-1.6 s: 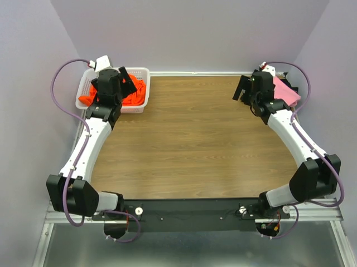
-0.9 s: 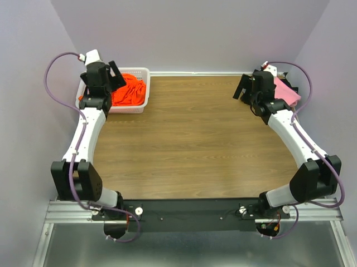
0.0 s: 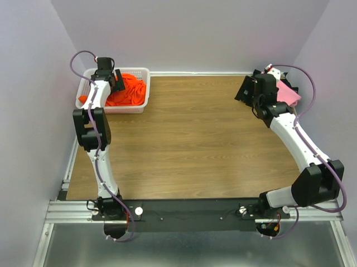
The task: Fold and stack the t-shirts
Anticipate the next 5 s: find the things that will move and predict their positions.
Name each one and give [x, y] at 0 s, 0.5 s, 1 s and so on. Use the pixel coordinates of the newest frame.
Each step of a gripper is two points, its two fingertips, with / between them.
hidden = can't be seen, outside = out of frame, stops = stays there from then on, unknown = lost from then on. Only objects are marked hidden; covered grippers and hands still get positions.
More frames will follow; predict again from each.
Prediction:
orange t-shirt: [118, 92] [118, 91] [121, 89] [130, 83] [150, 79] [199, 108] [207, 138] [206, 159] stops
robot's left gripper: [104, 93]/[119, 89] [110, 93]/[110, 93] [112, 79]/[112, 79] [145, 57]/[145, 57] [165, 34]/[165, 34] [181, 41]/[181, 41] [171, 108]/[185, 107] [189, 125]/[201, 128] [190, 126]/[198, 129] [192, 125]/[198, 128] [197, 123]/[197, 123]
robot's right gripper: [239, 93]/[257, 100] [240, 93]/[257, 100] [239, 93]/[256, 100] [238, 94]/[255, 100] [238, 92]/[255, 99] [249, 90]/[266, 98] [249, 106]/[266, 114] [242, 130]/[259, 139] [242, 137]/[258, 146] stops

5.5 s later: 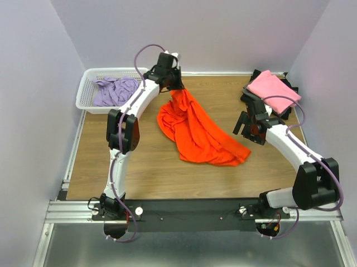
orange t-shirt: [196, 133] [191, 123] [191, 123] [191, 123] [191, 123] [191, 122] [191, 123] [191, 123] [191, 123] [191, 123] [196, 101]
robot's left gripper: [183, 88]/[183, 88] [174, 85]/[174, 85] [174, 89]/[174, 89] [172, 89]/[172, 89] [170, 89]/[170, 89] [167, 84]/[167, 84] [165, 97]/[167, 96] [166, 97]/[166, 97] [164, 93]/[165, 93] [164, 94]/[164, 94] [167, 53]/[167, 53]
robot's right gripper: [237, 133]/[254, 140] [229, 135]/[245, 140] [234, 130]/[245, 134] [235, 130]/[241, 133] [238, 131]/[238, 131] [241, 122]/[241, 122] [240, 130]/[240, 130] [240, 132]/[240, 132] [239, 133]/[239, 133] [239, 134]/[239, 134] [252, 85]/[252, 85]

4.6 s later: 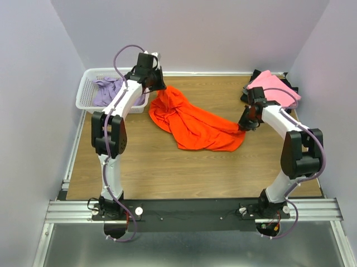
orange t-shirt: [191, 123] [198, 93] [206, 75] [212, 88] [209, 92] [219, 65] [209, 87] [205, 114] [202, 128] [201, 132] [201, 132]
robot's left gripper: [165, 87]/[165, 87] [165, 45]/[165, 45] [145, 21]/[145, 21] [126, 15]/[126, 15] [164, 18]/[164, 18] [155, 10]/[155, 10] [119, 21]/[119, 21] [130, 15]/[130, 15] [173, 55]/[186, 56] [174, 64]/[188, 67] [162, 114]/[177, 114]
robot's right gripper: [240, 129]/[240, 129] [258, 68]/[258, 68] [287, 49]/[287, 49] [315, 43]/[315, 43] [278, 57]/[278, 57] [290, 52]/[290, 52] [318, 62]/[318, 62] [315, 72]/[315, 72] [263, 103]/[273, 109] [257, 100]/[272, 109] [237, 122]/[251, 129]

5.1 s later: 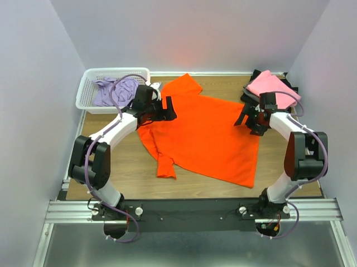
orange t-shirt: [201, 132] [201, 132] [204, 131] [204, 131] [204, 131] [205, 130] [206, 130] stops
robot's left gripper: [161, 116]/[176, 116] [151, 128]/[167, 126] [143, 144]/[154, 141] [146, 152]/[154, 150] [151, 149]/[151, 149] [146, 143]/[146, 143] [142, 141]/[142, 141] [142, 138]/[155, 137] [152, 149]/[164, 148] [148, 157]/[159, 155] [152, 153]/[158, 152]
robot's right gripper: [235, 125]/[249, 132] [237, 125]/[251, 134] [239, 125]/[253, 133] [239, 125]/[253, 133] [240, 125]/[254, 133] [242, 125]/[256, 133] [245, 124]/[260, 132] [245, 122]/[260, 129] [212, 127]/[227, 129] [184, 141]/[196, 141] [167, 152]/[177, 151]

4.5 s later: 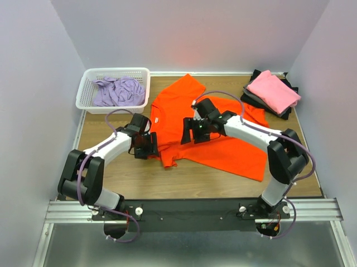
robot's left gripper: [148, 157]/[159, 156] [152, 153]/[158, 152] [154, 150]/[156, 150] [155, 148]/[155, 148] [154, 140]/[154, 140] [149, 140]/[161, 141] [154, 142]/[165, 142] [163, 152]/[173, 155] [171, 163]/[182, 163] [165, 174]/[176, 173] [167, 146]/[180, 145]
robot's right gripper: [182, 143]/[194, 143] [166, 152]/[176, 151] [162, 159]/[170, 159] [169, 159]/[170, 159] [179, 149]/[179, 149] [183, 150]/[183, 150] [178, 160]/[184, 160] [186, 151]/[202, 151] [215, 137]/[231, 141] [223, 140]/[238, 145] [226, 133]/[241, 138]

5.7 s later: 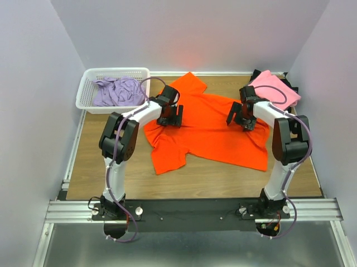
orange t-shirt: [204, 125] [202, 118] [202, 115] stops
robot's left gripper: [166, 126]/[179, 127] [168, 110]/[180, 112] [158, 107]/[172, 108] [149, 151]/[161, 148] [151, 152]/[159, 150] [152, 152]/[157, 150] [156, 151]/[156, 151] [156, 149]/[156, 149] [155, 145]/[155, 145] stops
robot's right gripper: [229, 125]/[243, 131] [226, 116]/[240, 121] [223, 115]/[236, 120] [225, 119]/[239, 125] [228, 124]/[242, 130] [235, 131]/[248, 138] [255, 140]/[268, 152] [257, 152]/[265, 160] [259, 156]/[261, 158] [257, 155]/[257, 155] [260, 151]/[260, 151]

